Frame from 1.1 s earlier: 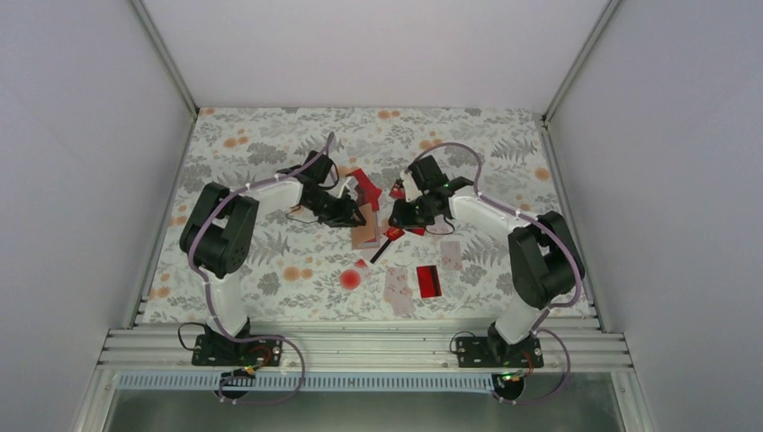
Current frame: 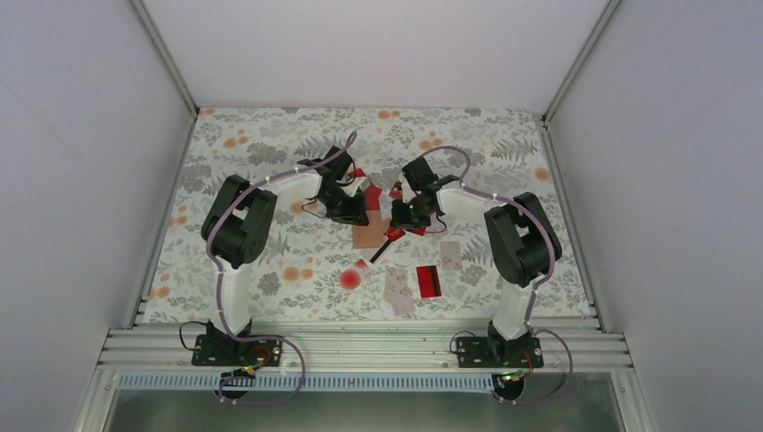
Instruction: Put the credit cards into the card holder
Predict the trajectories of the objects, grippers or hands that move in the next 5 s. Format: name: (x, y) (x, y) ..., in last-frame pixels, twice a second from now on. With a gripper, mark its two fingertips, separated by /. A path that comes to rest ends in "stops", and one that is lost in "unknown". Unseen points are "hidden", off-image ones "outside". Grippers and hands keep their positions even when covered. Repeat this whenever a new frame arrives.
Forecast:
white card with black stripe: (377, 248) (377, 248) (377, 248) (377, 248) (377, 248) (377, 248) (377, 248) (377, 251) (377, 252) (374, 253) (365, 259)
red card with gold lettering: (391, 234) (391, 234) (391, 234) (391, 234) (391, 234) (391, 234) (391, 234) (392, 238) (392, 240) (391, 245) (385, 255)
white card with red circle: (354, 274) (354, 274) (354, 274) (354, 274) (354, 274) (354, 274) (354, 274) (354, 274) (354, 275) (351, 276) (341, 284)
robot's right gripper: (393, 224)/(396, 224) (385, 225)/(388, 225) (380, 224)/(382, 224) (374, 224)/(376, 224) (372, 223)/(373, 223) (370, 223)/(371, 223) (371, 223)/(372, 223) (372, 225)/(373, 225) (373, 228)/(374, 228) (374, 232)/(375, 232) (373, 238)/(374, 238)

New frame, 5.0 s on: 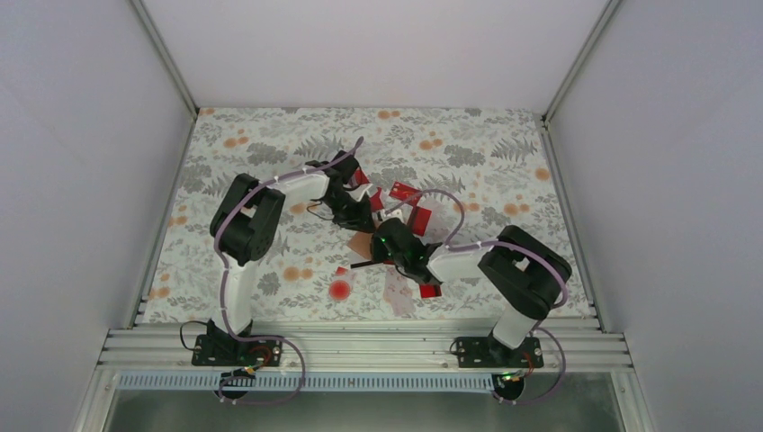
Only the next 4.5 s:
brown card holder: (367, 240) (367, 236) (365, 234) (352, 226) (336, 218) stops
robot's left gripper: (370, 231)/(374, 231) (358, 207)/(370, 208) (332, 217)/(346, 217) (324, 219)/(338, 219) (305, 213)/(320, 213) (248, 148)/(291, 150) (217, 186)/(260, 185) (207, 209)/(246, 202) (213, 195)/(249, 189) (227, 183)/(265, 185)
robot's right gripper: (374, 238)/(375, 238) (377, 235)/(384, 234) (372, 246)/(386, 245) (353, 227)/(366, 226) (338, 216)/(351, 213) (389, 143)/(429, 134) (464, 166)/(507, 166) (473, 206)/(510, 205) (465, 187)/(499, 183) (464, 187)/(498, 182)

